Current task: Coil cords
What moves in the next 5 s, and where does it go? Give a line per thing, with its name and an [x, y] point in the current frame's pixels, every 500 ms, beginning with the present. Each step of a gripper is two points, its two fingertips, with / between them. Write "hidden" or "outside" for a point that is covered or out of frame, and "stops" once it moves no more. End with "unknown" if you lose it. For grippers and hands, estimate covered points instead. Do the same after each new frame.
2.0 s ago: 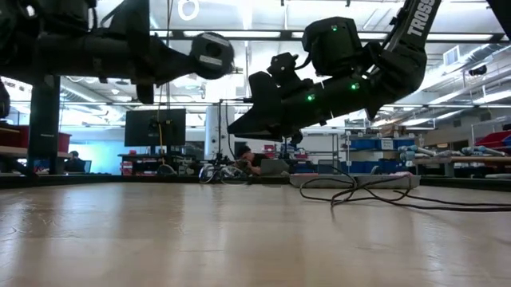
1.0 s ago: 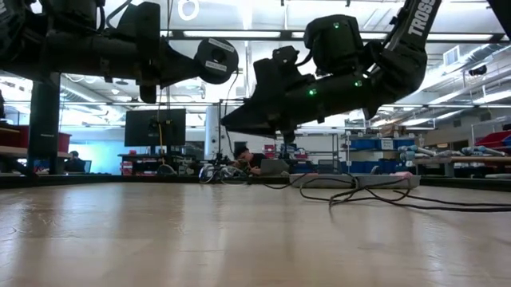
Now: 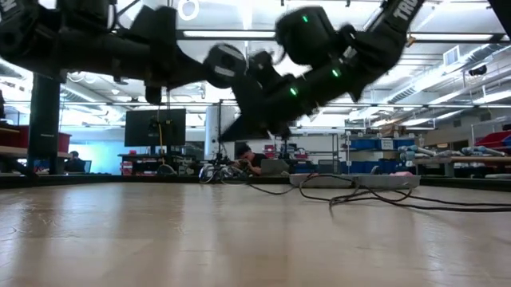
black spool with white labels: [224, 66] [228, 102] [227, 120] [229, 116] [233, 99] [237, 81] [244, 77] [259, 120] [267, 140] [271, 136] [273, 124]
thin black cord: [351, 192] [361, 193] [364, 192] [364, 192] [362, 193] [361, 194] [360, 195] [365, 195] [369, 196] [374, 193] [376, 193]
robot's left gripper: [215, 74]/[215, 74] [222, 106]/[222, 106] [216, 123]/[216, 123] [217, 123]/[217, 123] [228, 106]/[228, 106] [234, 87]/[234, 87] [233, 76]/[233, 76] [253, 127]/[253, 126] [245, 155]/[245, 155] [261, 132]/[261, 132] [261, 133]/[261, 133]
robot's right gripper: [218, 137]/[218, 137] [204, 115]/[204, 115] [219, 99]/[219, 99] [226, 88]/[226, 88] [232, 102]/[232, 102] [262, 140]/[262, 140] [252, 131]/[252, 131] [233, 111]/[233, 111] [258, 106]/[258, 106] [260, 103]/[260, 103] [266, 112]/[266, 112]

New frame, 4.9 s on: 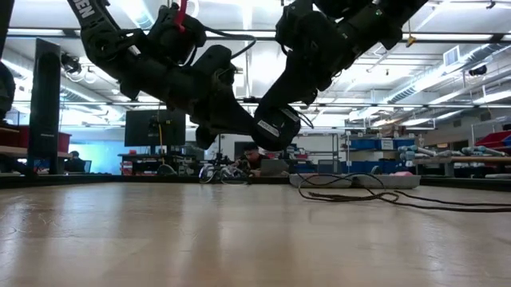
black spool with white labels: [276, 128] [259, 108] [245, 94] [239, 117] [242, 105] [235, 92] [225, 77] [223, 74] [223, 74] [233, 89] [238, 117]
thin black cord: [377, 193] [374, 194] [371, 195] [363, 192] [360, 195] [355, 193] [353, 192] [353, 192] [355, 194] [359, 195] [360, 195]
robot's left gripper: [262, 131]/[262, 131] [247, 117]/[247, 117] [237, 90]/[237, 90] [231, 120]/[231, 120] [233, 112]/[233, 112] [230, 101]/[230, 101] [215, 83]/[215, 83] [214, 83]/[214, 83] [214, 83]/[214, 83] [231, 87]/[231, 87] [231, 124]/[231, 124]
robot's right gripper: [261, 105]/[261, 105] [296, 131]/[296, 131] [258, 147]/[258, 147] [217, 117]/[217, 117] [226, 141]/[227, 142] [250, 144]/[251, 147] [251, 128]/[253, 129] [220, 129]/[225, 131] [220, 138]/[221, 138] [205, 133]/[205, 133] [200, 125]/[200, 125]

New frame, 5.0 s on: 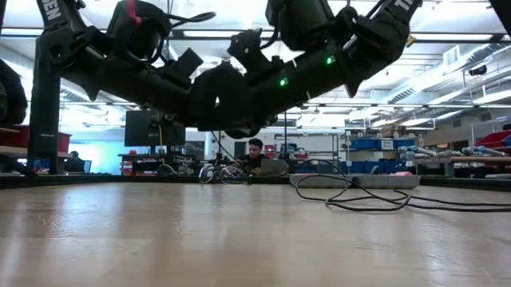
black spool with white labels: [238, 117] [233, 106] [227, 94] [222, 83] [217, 83] [212, 83] [208, 83] [209, 81] [221, 79] [249, 97] [252, 112]
robot's left gripper: [231, 124]/[231, 124] [228, 145]/[228, 145] [229, 108]/[229, 108] [212, 89]/[212, 89] [195, 94]/[195, 94] [196, 91]/[196, 91] [197, 89]/[197, 89] [197, 89]/[197, 89] [215, 82]/[215, 82] [239, 97]/[239, 97] [239, 112]/[239, 112]
robot's right gripper: [200, 125]/[200, 125] [232, 105]/[232, 105] [277, 128]/[277, 128] [246, 134]/[249, 135] [301, 105]/[305, 109] [268, 131]/[273, 133] [240, 133]/[247, 134] [245, 138]/[246, 138] [244, 153]/[244, 153] [224, 145]/[224, 145] [219, 135]/[219, 135]

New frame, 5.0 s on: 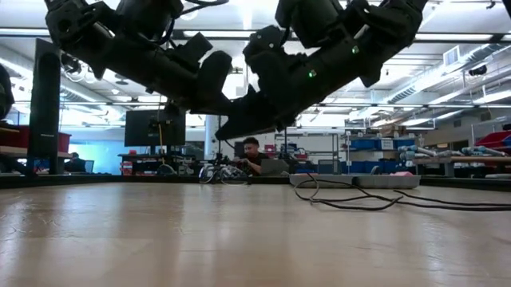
black spool with white labels: [252, 112] [256, 119] [252, 120] [241, 107] [231, 95] [228, 87] [228, 84] [228, 78] [227, 76] [226, 76] [228, 69]
robot's left gripper: [239, 112]/[239, 112] [245, 116]/[245, 116] [240, 117]/[240, 117] [217, 109]/[217, 109] [216, 96]/[216, 96] [216, 90]/[216, 90] [216, 88]/[216, 88] [216, 84]/[216, 84] [216, 79]/[216, 79] [215, 80]/[215, 80] [217, 73]/[217, 73]
robot's right gripper: [219, 135]/[219, 135] [230, 118]/[230, 118] [240, 128]/[240, 129] [272, 119]/[273, 119] [294, 131]/[294, 132] [295, 130]/[295, 131] [298, 129]/[298, 129] [275, 137]/[275, 137] [256, 122]/[260, 123] [249, 115]/[258, 120] [247, 116]/[253, 120]

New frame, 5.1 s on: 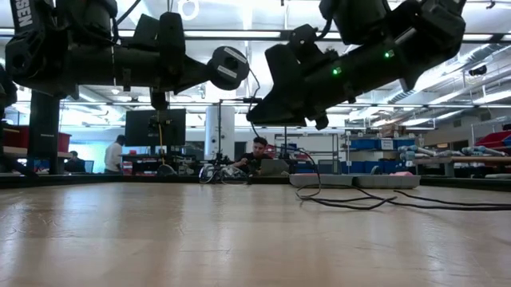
black spool with white labels: [228, 68] [228, 68] [236, 85] [244, 101] [252, 118] [256, 119] [259, 120] [260, 120] [246, 143] [253, 120] [243, 111]
thin black cord: [361, 194] [361, 194] [363, 195] [364, 196] [366, 197] [366, 196] [365, 196] [363, 196] [369, 196] stops
robot's left gripper: [217, 73]/[217, 73] [217, 72]/[217, 72] [232, 72]/[232, 72] [245, 86]/[245, 86] [242, 115]/[242, 115] [243, 125]/[243, 125] [247, 120]/[247, 120] [248, 118]/[249, 118] [234, 139]/[234, 139] [241, 117]/[241, 117] [216, 108]/[216, 108]
robot's right gripper: [248, 117]/[253, 120] [246, 119]/[246, 119] [236, 124]/[236, 124] [227, 117]/[227, 117] [227, 97]/[227, 97] [232, 84]/[232, 84] [227, 84]/[227, 84] [224, 74]/[224, 74] [248, 95]/[248, 95] [282, 149]/[282, 149] [269, 147]/[273, 147]

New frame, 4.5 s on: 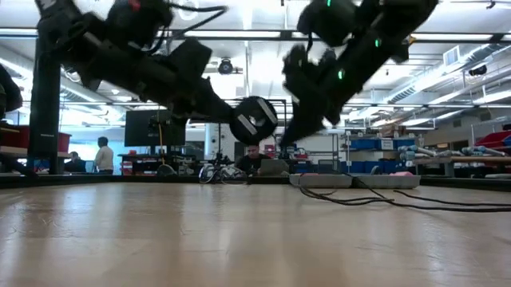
black spool with white labels: [253, 120] [243, 111] [233, 101] [229, 93] [231, 90] [232, 83] [232, 79] [216, 108] [212, 140] [219, 141] [225, 122]
thin black cord: [373, 196] [370, 195] [367, 194] [366, 194] [366, 194] [365, 194] [362, 193] [357, 190] [358, 187] [367, 185] [374, 185]
robot's left gripper: [241, 117]/[241, 117] [216, 108]/[216, 108] [217, 102]/[217, 102] [218, 96]/[218, 96] [219, 93]/[219, 93] [220, 86]/[220, 86] [220, 84]/[220, 84] [207, 114]/[207, 114] [203, 141]/[203, 141] [202, 157]/[202, 157] [213, 119]/[213, 118]
robot's right gripper: [282, 149]/[282, 149] [269, 147]/[273, 147] [290, 153]/[295, 153] [266, 161]/[272, 162] [253, 163]/[260, 162] [254, 165]/[259, 164] [242, 167]/[243, 167] [185, 145]/[185, 145] [169, 126]/[169, 126] [209, 104]/[209, 104] [257, 142]/[257, 142]

